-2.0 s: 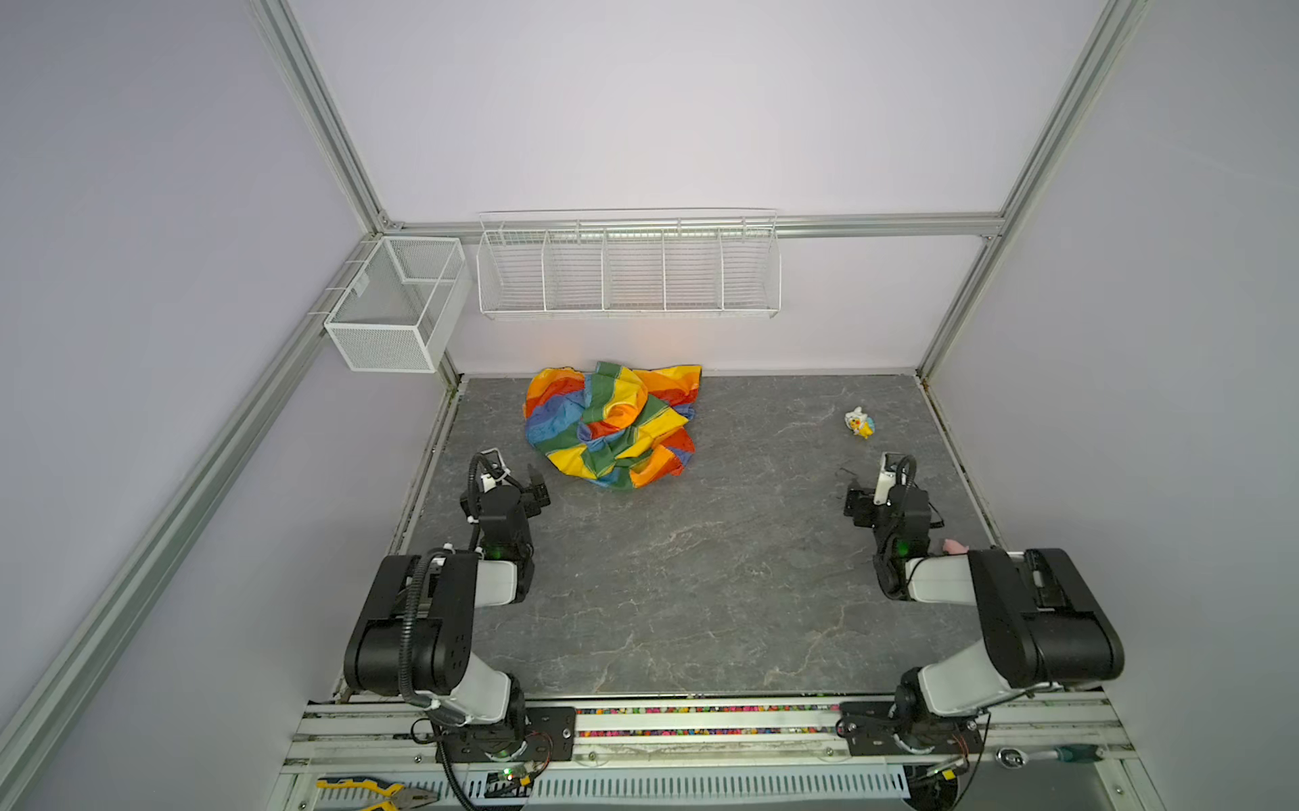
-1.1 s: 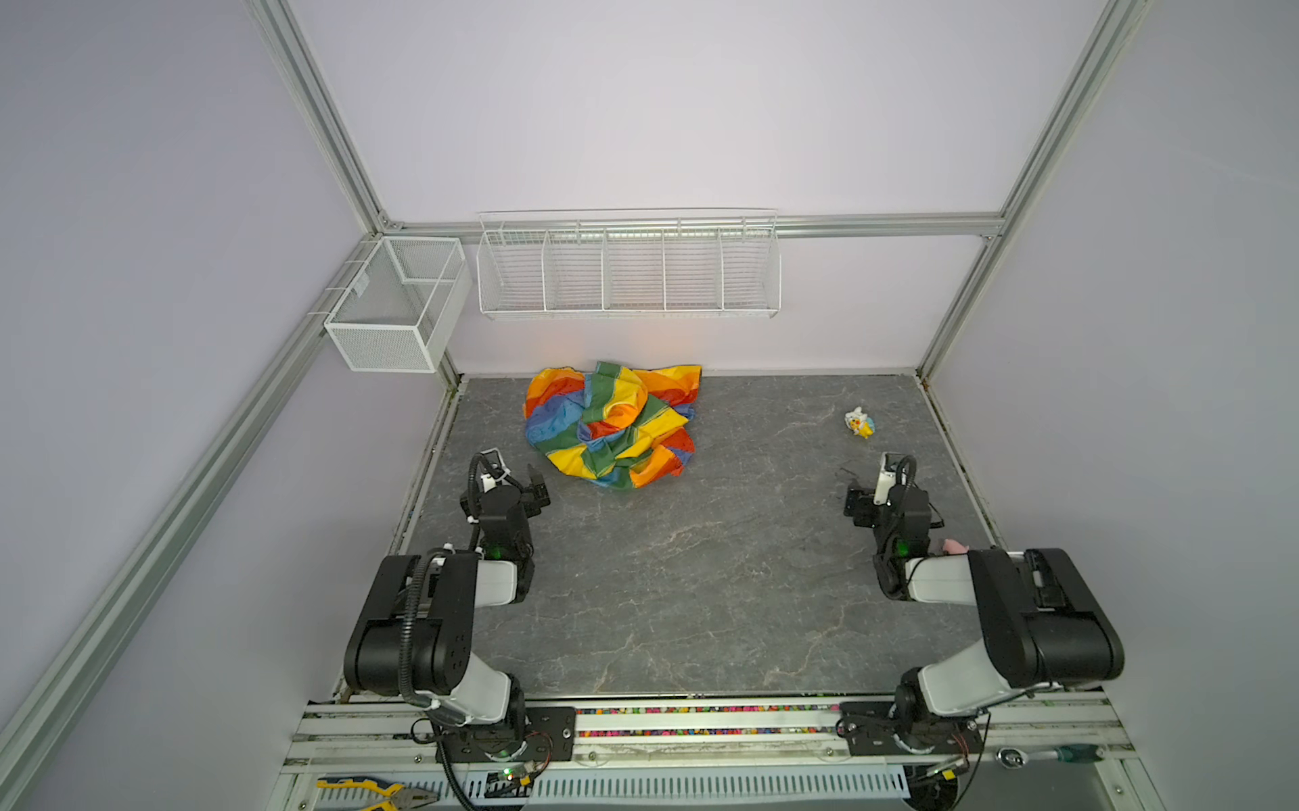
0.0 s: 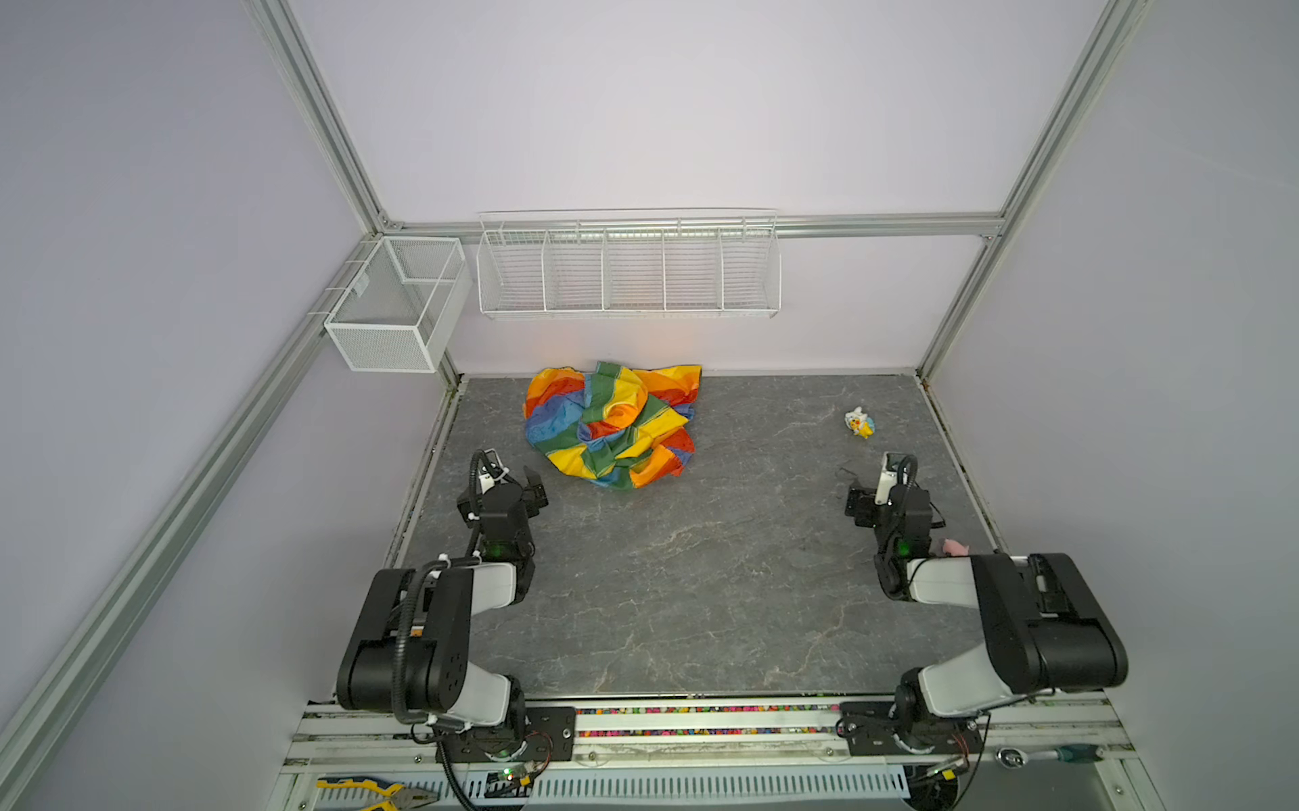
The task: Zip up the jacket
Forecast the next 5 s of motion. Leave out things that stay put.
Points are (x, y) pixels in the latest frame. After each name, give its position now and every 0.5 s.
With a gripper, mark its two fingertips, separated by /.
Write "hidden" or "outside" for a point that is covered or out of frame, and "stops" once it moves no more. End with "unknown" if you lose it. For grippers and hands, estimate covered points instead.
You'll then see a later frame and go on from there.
rainbow striped jacket: (613, 422) (613, 422) (613, 422) (613, 422) (613, 422) (617, 420) (641, 475) (647, 490) (651, 494) stops
left gripper: (501, 470)/(532, 468) (455, 424)/(483, 416) (524, 423)/(547, 439) (570, 405)/(582, 426) (578, 410)/(582, 424) (566, 408)/(568, 414) (541, 374)/(543, 380) (520, 379)/(522, 385) (543, 419)/(545, 430) (575, 466)/(576, 484) (610, 531)/(607, 555)
right gripper: (842, 474)/(869, 470) (881, 438)/(895, 414) (820, 462)/(830, 434) (704, 483)/(708, 458) (656, 466)/(660, 448) (676, 456)/(678, 448) (747, 399)/(747, 391) (814, 385)/(814, 377) (815, 408)/(817, 396) (811, 435)/(816, 418) (794, 483)/(802, 461)

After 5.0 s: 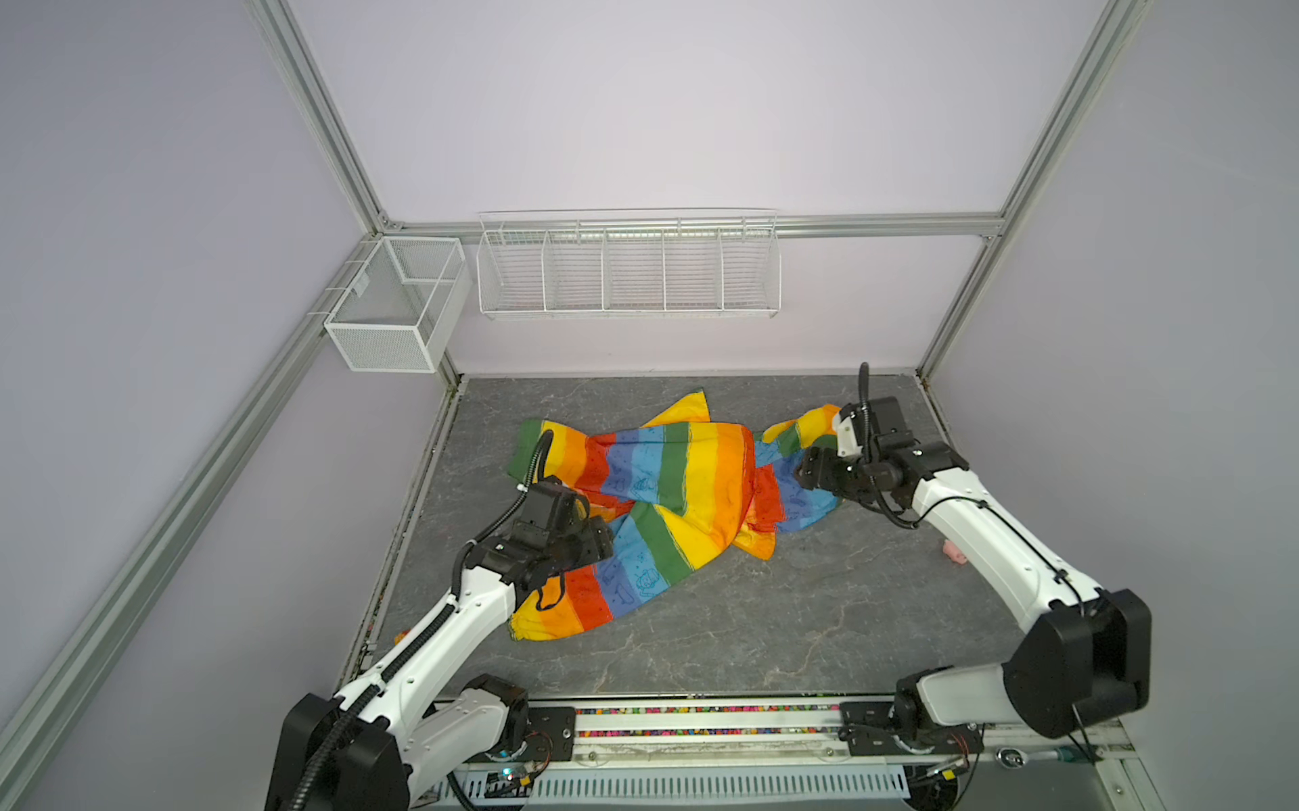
rainbow striped jacket: (658, 501) (658, 501) (658, 501) (650, 495) (642, 489) (639, 487) (635, 478) (635, 476) (645, 469) (703, 474) (724, 486)
left gripper: (609, 529)/(607, 554) (619, 551)/(613, 574) (617, 554)/(615, 562) (604, 491)/(602, 501) (591, 428)/(589, 440) (566, 446)/(560, 468) (591, 556)/(582, 580) (605, 556)/(597, 578) (607, 549)/(605, 557) (610, 506)/(610, 515) (619, 477)/(618, 485)
right gripper: (796, 481)/(804, 458) (767, 523)/(771, 499) (751, 521)/(755, 501) (741, 523)/(745, 506) (732, 525)/(734, 511) (733, 517)/(737, 499) (704, 539)/(708, 519) (698, 535)/(700, 523) (716, 508)/(716, 500) (774, 436)/(774, 427) (779, 404)/(779, 395)

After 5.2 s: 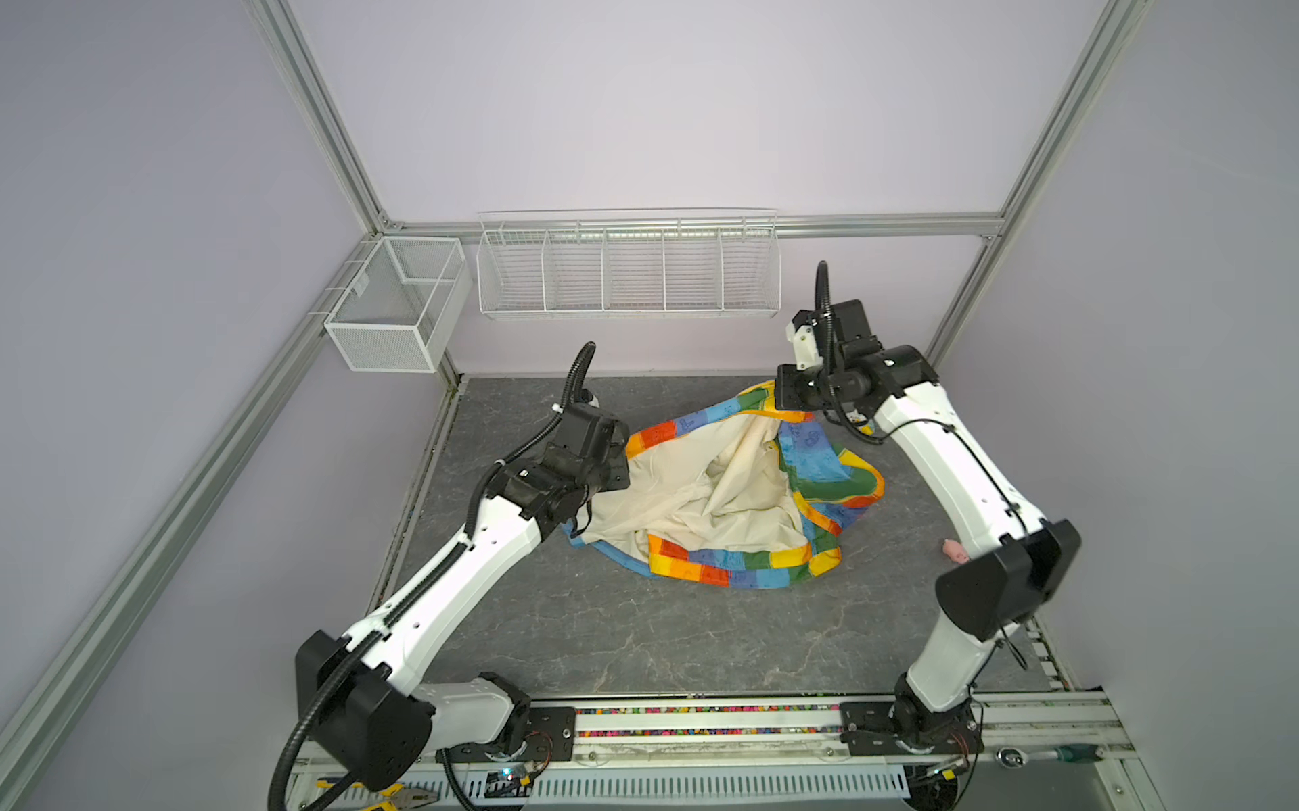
rainbow striped jacket: (731, 491) (714, 495) (710, 495) (702, 494) (697, 491) (692, 482) (702, 472) (699, 471) (699, 472) (702, 478) (722, 483)
left gripper: (623, 466)/(621, 474) (600, 462)/(596, 474) (593, 490)/(587, 510) (636, 544)/(632, 568) (665, 572)/(661, 593) (671, 569)/(669, 579) (682, 557)/(679, 570) (704, 566)/(697, 582) (708, 571)/(702, 583) (713, 578)/(709, 586) (694, 559)/(692, 567)
right gripper: (777, 393)/(777, 385) (741, 426)/(745, 413) (781, 494)/(785, 472) (807, 538)/(810, 519) (819, 540)/(821, 527) (813, 469)/(815, 461) (810, 405)/(812, 399) (808, 402)/(810, 396) (820, 399)/(822, 393) (833, 398)/(835, 392) (803, 390)/(805, 384)

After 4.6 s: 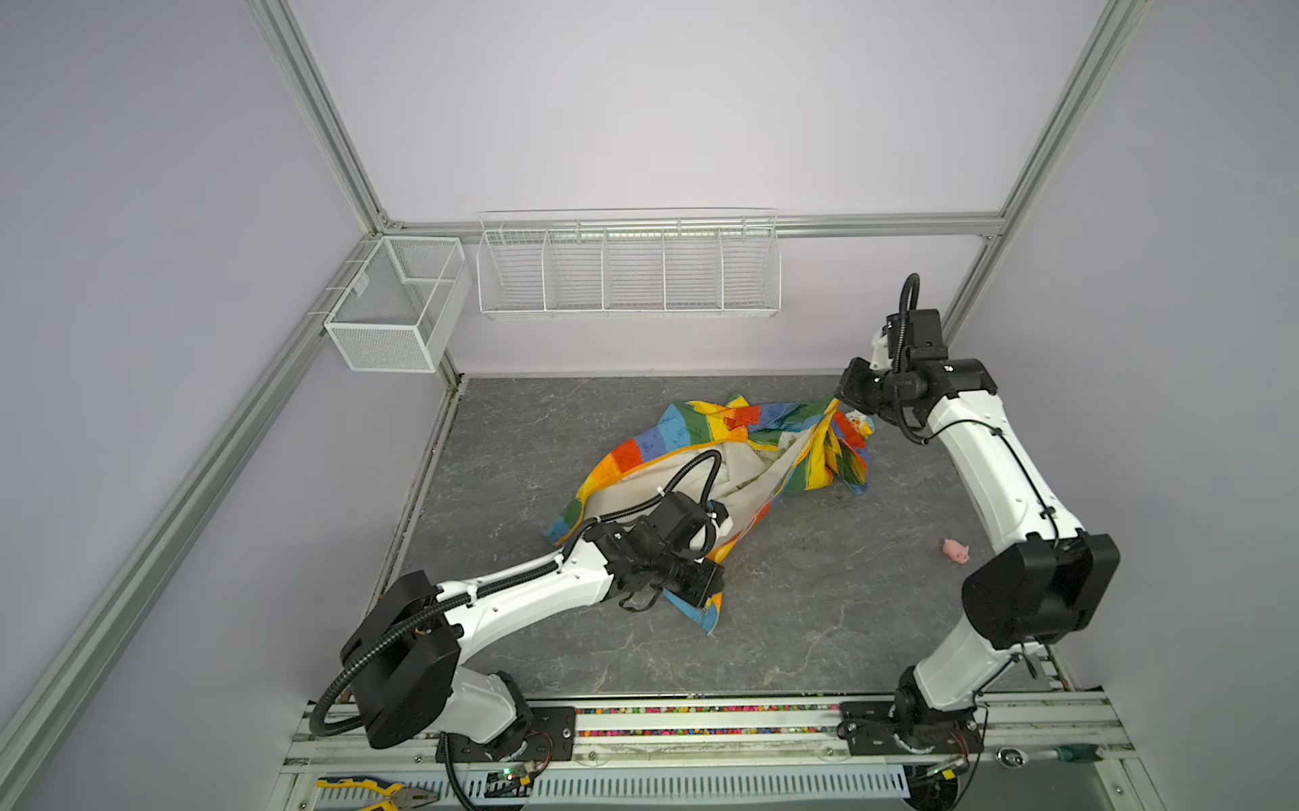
left gripper: (718, 582)/(714, 590) (688, 554)/(686, 562) (647, 547)/(643, 568) (657, 569)/(652, 588) (666, 590)/(660, 608) (663, 586)/(658, 596) (650, 563)/(648, 571) (647, 563)/(645, 571) (647, 574)/(645, 582) (649, 575)/(647, 583) (636, 554)/(634, 562)
right gripper: (834, 399)/(836, 393) (796, 387)/(798, 381) (761, 373)/(777, 353) (770, 434)/(783, 414) (780, 495)/(788, 474) (786, 504)/(791, 490) (805, 487)/(808, 478) (796, 489)/(798, 481) (787, 489)/(789, 481) (786, 483)/(787, 475) (805, 458)/(807, 450)

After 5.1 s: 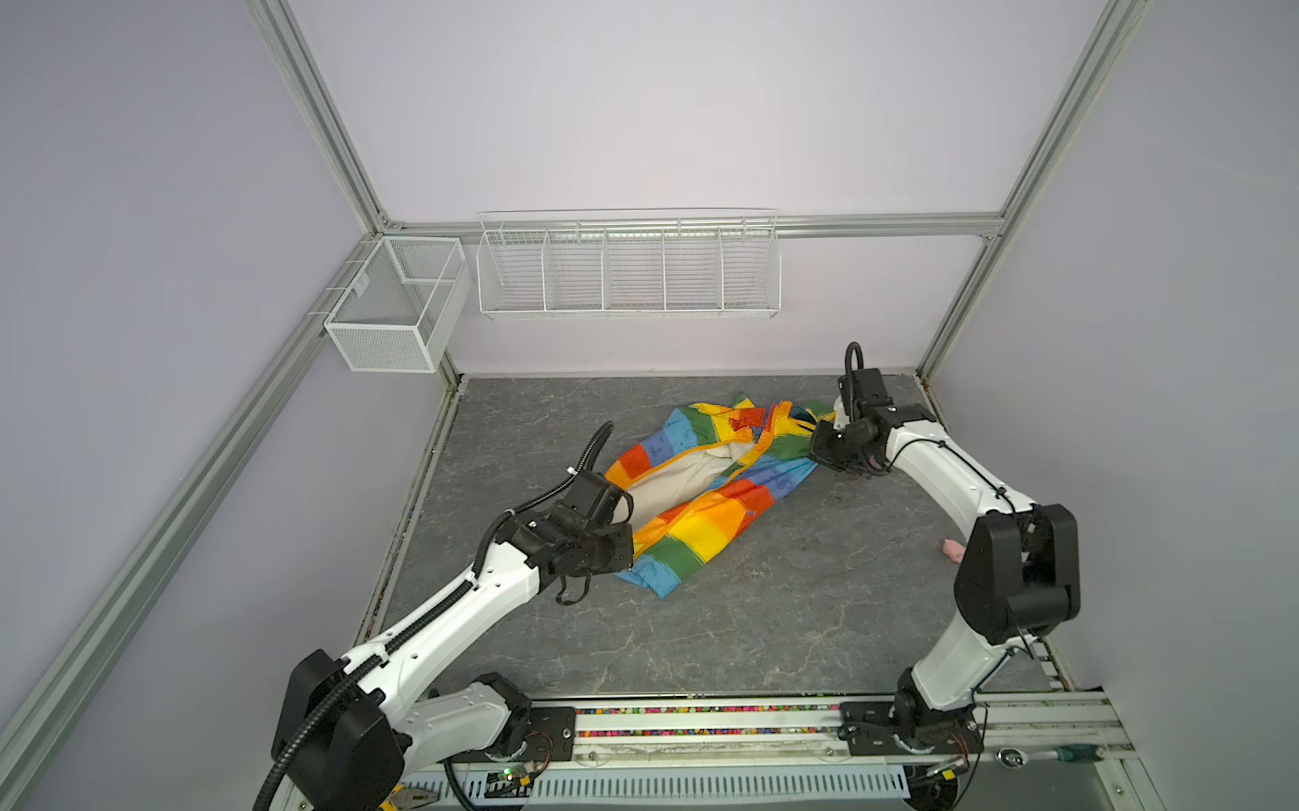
left gripper: (631, 547)/(629, 556) (641, 560)/(639, 568) (643, 564)/(641, 572) (643, 569)/(641, 577) (644, 575)/(642, 583) (650, 571)/(647, 579) (639, 551)/(636, 562) (603, 513)/(597, 529) (605, 527)/(599, 539) (603, 543)/(599, 551) (599, 554)/(595, 563)
right gripper: (812, 450)/(814, 442) (810, 456)/(812, 448) (796, 437)/(798, 429) (785, 420)/(787, 412) (785, 409)/(787, 401) (794, 398)/(796, 390) (796, 399)/(800, 390) (798, 424)/(806, 405) (783, 478)/(790, 462) (755, 464)/(757, 456) (733, 449)/(735, 440)

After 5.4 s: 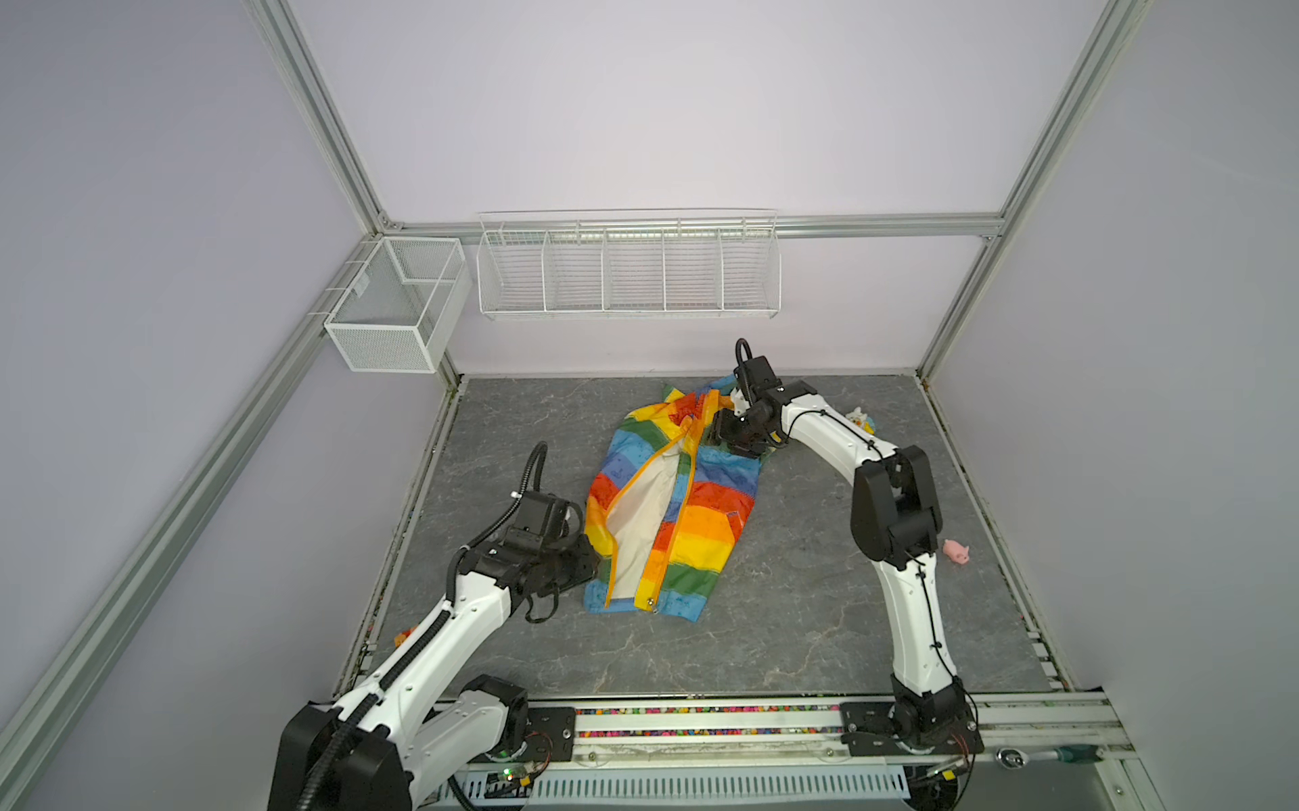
rainbow striped jacket: (680, 497) (676, 493) (676, 493) (715, 499) (725, 504) stops
left gripper: (597, 562)/(593, 572) (599, 511)/(595, 529) (629, 454)/(623, 474) (683, 441)/(676, 459) (707, 443)/(698, 458) (720, 449)/(710, 460) (716, 451)/(709, 459) (714, 431)/(708, 437) (711, 412)/(705, 419) stops
right gripper: (714, 436)/(717, 428) (702, 481)/(706, 462) (712, 509)/(717, 495) (755, 506)/(757, 496) (767, 506)/(769, 498) (771, 507)/(773, 499) (771, 507)/(773, 499) (771, 507)/(773, 499) (771, 507)/(773, 499) (766, 506)/(769, 493) (759, 505)/(763, 487)

